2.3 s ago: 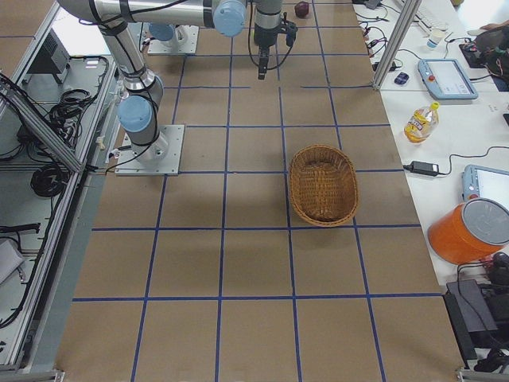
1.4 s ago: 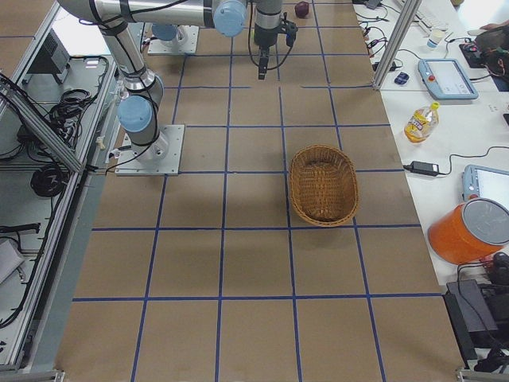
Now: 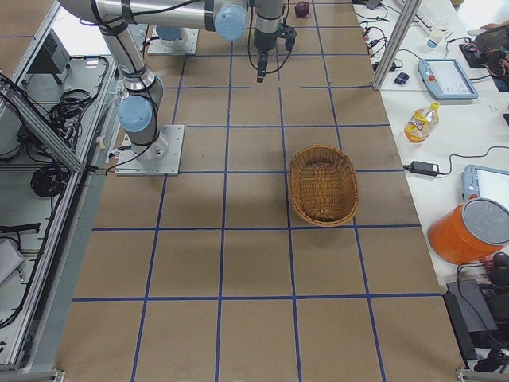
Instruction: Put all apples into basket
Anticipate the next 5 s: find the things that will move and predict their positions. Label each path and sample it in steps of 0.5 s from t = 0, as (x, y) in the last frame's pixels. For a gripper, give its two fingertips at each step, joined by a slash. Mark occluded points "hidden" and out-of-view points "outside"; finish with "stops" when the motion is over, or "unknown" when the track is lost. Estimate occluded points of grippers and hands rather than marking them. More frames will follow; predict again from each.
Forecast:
robot's left gripper: (261, 28)/(261, 38) (261, 30)/(260, 40) (268, 30)/(273, 38) (277, 53)/(284, 61) (277, 73)/(284, 82) (286, 58)/(293, 67) (285, 16)/(287, 28) outside/(275, 6) outside/(266, 7) (265, 3)/(261, 12) (263, 7)/(260, 15)
robot's right gripper: (261, 66)/(260, 82) (261, 67)/(260, 83) (263, 72)/(262, 87) (267, 77)/(265, 93) (271, 79)/(270, 94) (272, 78)/(270, 94) (273, 71)/(271, 85) (276, 63)/(273, 77) (283, 63)/(278, 76) (281, 70)/(277, 82) (281, 76)/(277, 87)

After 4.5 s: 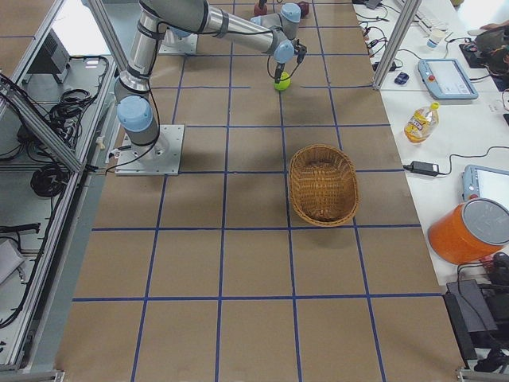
green apple: (282, 81) (284, 81) (289, 87) (298, 105) (308, 123) (316, 155) (322, 180) (326, 199) stops
red apple: (260, 10) (260, 12) (262, 16) (271, 24) (280, 32) (281, 58) (281, 74) (282, 80) hidden hidden hidden
robot's left gripper: (265, 3)/(261, 12) (263, 7)/(260, 15) (262, 11)/(259, 18) (268, 11)/(269, 19) (277, 27)/(283, 36) (280, 58)/(288, 66) (277, 73)/(285, 80) (284, 60)/(294, 67) (290, 29)/(298, 35) outside/(300, 8) outside
robot's right gripper: (281, 70)/(277, 82) (281, 76)/(277, 87) (285, 75)/(281, 85) (298, 80)/(292, 90) (306, 114)/(302, 127) (313, 148)/(312, 163) (320, 180)/(320, 196) (322, 194)/(323, 210) (321, 191)/(322, 209) (315, 152)/(317, 171) (303, 88)/(302, 104)

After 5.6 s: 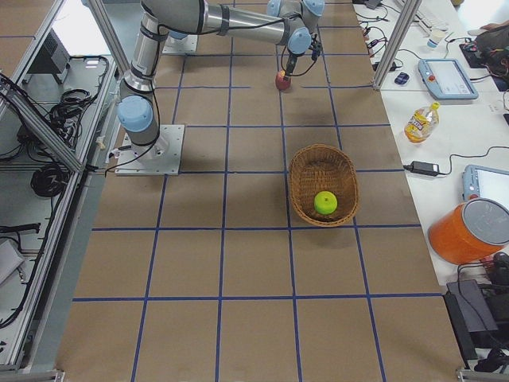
red apple: (282, 80) (282, 80) (282, 80) (284, 79) (286, 78) (295, 106) (305, 136) (314, 163) (315, 171) (317, 179) (318, 183)
dark purple apple: hidden hidden (301, 10) (299, 12) (296, 14) (290, 36) (284, 60) (279, 80) stops
robot's left gripper: outside/(303, 5) (305, 3)/(303, 13) (305, 6)/(304, 14) (302, 6)/(302, 14) (293, 18)/(296, 26) (283, 45)/(287, 54) (278, 71)/(283, 80) (277, 70)/(284, 80) (275, 45)/(281, 55) (268, 7)/(271, 18) outside/(263, 1)
robot's right gripper: (288, 67)/(285, 80) (285, 65)/(282, 78) (284, 70)/(281, 83) (283, 72)/(280, 85) (285, 73)/(283, 83) (299, 82)/(295, 94) (308, 125)/(308, 140) (313, 159)/(314, 175) (316, 172)/(317, 187) (315, 173)/(316, 190) (312, 156)/(313, 175)

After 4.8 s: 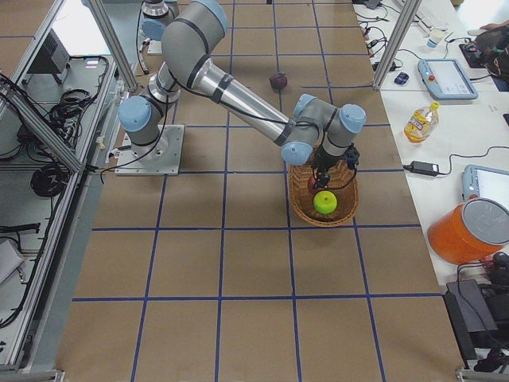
dark purple apple: (278, 81) (278, 81) (278, 81) (278, 81) (278, 81) (278, 81) (278, 81) (280, 80) (288, 93) (299, 114) (308, 155)
robot's left gripper: outside/(269, 5) outside outside stops
robot's right gripper: (313, 169)/(314, 188) (309, 124)/(309, 143) (296, 78)/(296, 93) (289, 66)/(291, 80) (285, 66)/(288, 79) (280, 70)/(284, 83) (279, 74)/(283, 87) (281, 76)/(283, 88) (289, 74)/(290, 86) (303, 111)/(303, 125) (312, 152)/(313, 167)

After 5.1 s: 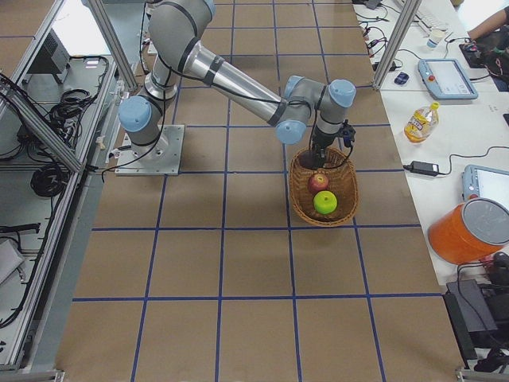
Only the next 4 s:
robot's right gripper: (313, 154)/(314, 169) (313, 156)/(314, 171) (314, 156)/(315, 171) (317, 148)/(319, 166) (308, 112)/(308, 130) (285, 67)/(284, 83) (270, 52)/(269, 68) (266, 58)/(266, 74) (265, 57)/(264, 73)

